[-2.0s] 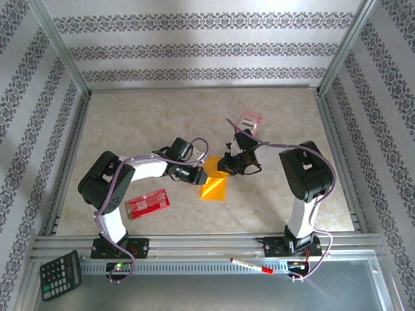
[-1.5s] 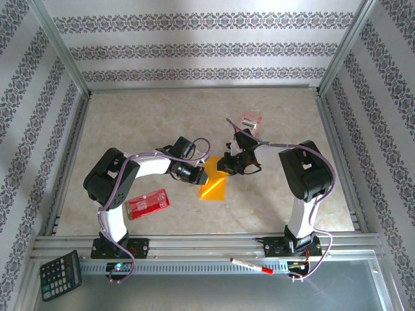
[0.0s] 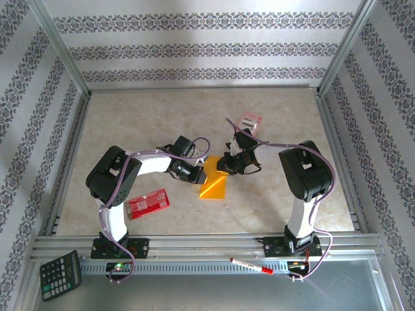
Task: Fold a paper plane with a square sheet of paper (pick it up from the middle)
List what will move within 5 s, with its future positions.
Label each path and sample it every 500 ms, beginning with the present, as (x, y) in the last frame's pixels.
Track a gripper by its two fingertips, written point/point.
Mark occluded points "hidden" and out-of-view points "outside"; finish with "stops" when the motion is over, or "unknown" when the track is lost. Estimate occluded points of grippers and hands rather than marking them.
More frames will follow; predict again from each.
robot's right gripper: (217, 171)/(219, 172) (217, 170)/(219, 171) (219, 166)/(222, 167) (218, 173)/(221, 175) (215, 162)/(218, 163) (216, 165)/(218, 166) stops

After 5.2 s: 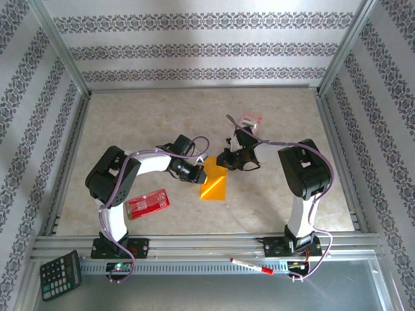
robot's right gripper: (217, 165)/(218, 166) (217, 165)/(218, 166) (217, 165)/(218, 166) (217, 165)/(218, 166) (218, 162)/(221, 164) (210, 192)/(210, 192) (201, 195)/(201, 195) (200, 194)/(200, 194) (200, 194)/(200, 194) (200, 195)/(200, 195) (199, 199)/(199, 199)

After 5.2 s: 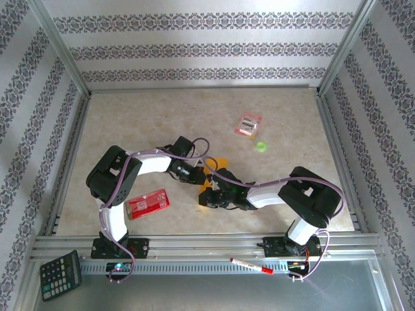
robot's right gripper: (199, 202)/(199, 202) (202, 194)/(202, 194) (202, 193)/(202, 193) (201, 194)/(201, 194) (201, 197)/(201, 197) (199, 201)/(199, 201) (210, 185)/(210, 185) (213, 183)/(213, 183) (218, 183)/(218, 183) (210, 183)/(210, 183) (217, 184)/(217, 184)

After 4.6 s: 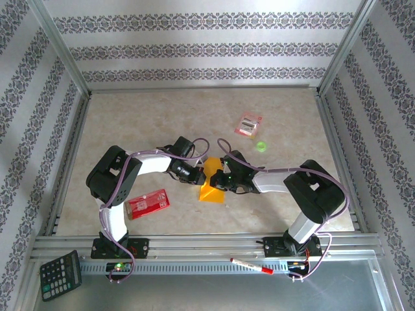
robot's left gripper: (205, 184)/(205, 184) (205, 184)/(205, 184) (205, 184)/(205, 184) (205, 184)/(205, 184) (204, 183)/(205, 184) (201, 177)/(204, 178) (206, 199)/(207, 199) (204, 198)/(205, 198) (205, 196)/(205, 196) (203, 196)/(203, 196) (202, 198)/(202, 198)
robot's right gripper: (211, 184)/(211, 184) (219, 183)/(219, 183) (212, 181)/(212, 181) stops

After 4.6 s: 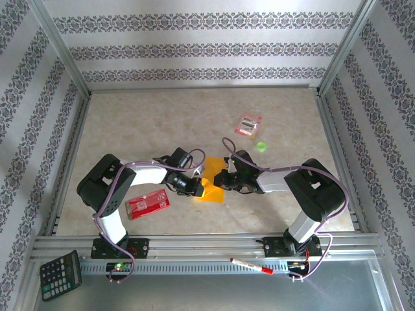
robot's right gripper: (214, 183)/(214, 183) (213, 183)/(213, 183) (207, 193)/(207, 193) (206, 193)/(206, 193) (215, 187)/(215, 187) (225, 181)/(225, 181) (219, 181)/(219, 181) (213, 184)/(213, 184) stops

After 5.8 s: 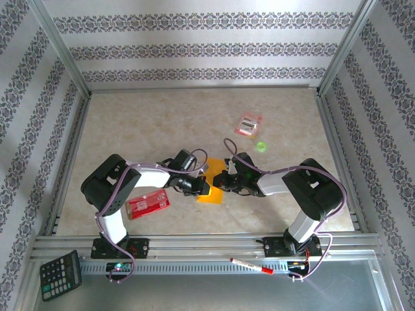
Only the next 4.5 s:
robot's left gripper: (210, 195)/(210, 195) (205, 198)/(205, 198) (197, 202)/(197, 202) (204, 190)/(204, 190) (204, 192)/(204, 192) (205, 192)/(205, 192) (211, 182)/(212, 181) (207, 184)/(207, 184) stops
robot's right gripper: (213, 185)/(213, 185) (213, 184)/(213, 184) (213, 184)/(213, 184) (212, 184)/(212, 184) (218, 182)/(218, 182) (216, 186)/(216, 186) (224, 178)/(227, 178) (226, 191)/(231, 193) (224, 194)/(229, 196) (222, 195)/(227, 197)

